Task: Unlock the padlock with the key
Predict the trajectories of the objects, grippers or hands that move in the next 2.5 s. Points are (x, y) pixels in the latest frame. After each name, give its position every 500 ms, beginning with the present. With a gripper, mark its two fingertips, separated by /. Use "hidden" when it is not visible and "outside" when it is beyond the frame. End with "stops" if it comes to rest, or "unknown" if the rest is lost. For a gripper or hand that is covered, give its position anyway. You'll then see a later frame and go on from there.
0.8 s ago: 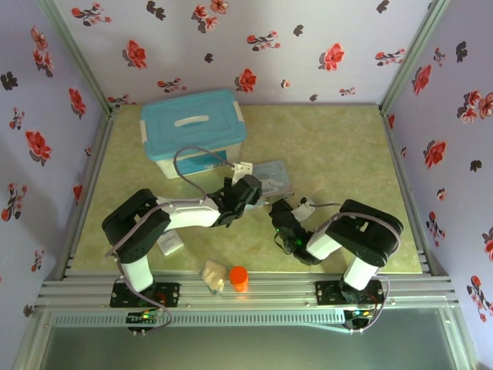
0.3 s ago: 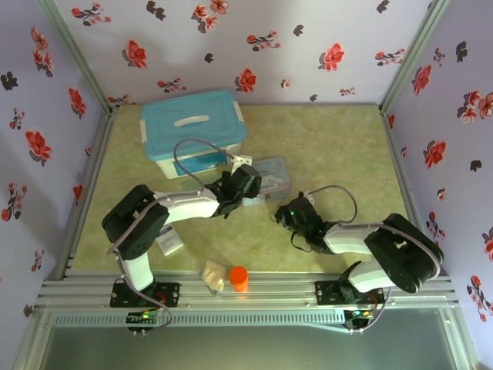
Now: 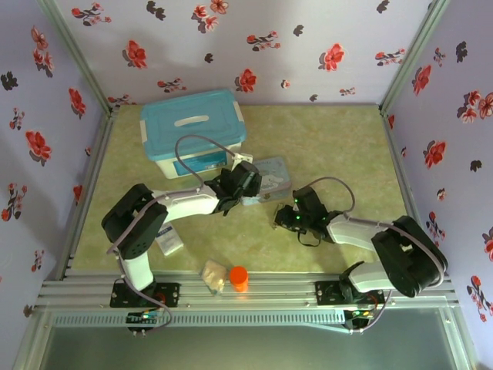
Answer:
brass padlock with key: (277, 219) (295, 227) stops
robot's left gripper: (233, 174)/(254, 178) (227, 170)/(252, 176) (176, 159)/(206, 160) (120, 191)/(150, 183) (125, 182)/(152, 175) (128, 177)/(155, 172)
robot's right gripper: (278, 218)/(280, 219) (293, 226)/(299, 227) (299, 209)/(320, 211) (338, 172)/(365, 180) (339, 172)/(366, 180) (337, 169)/(363, 176)

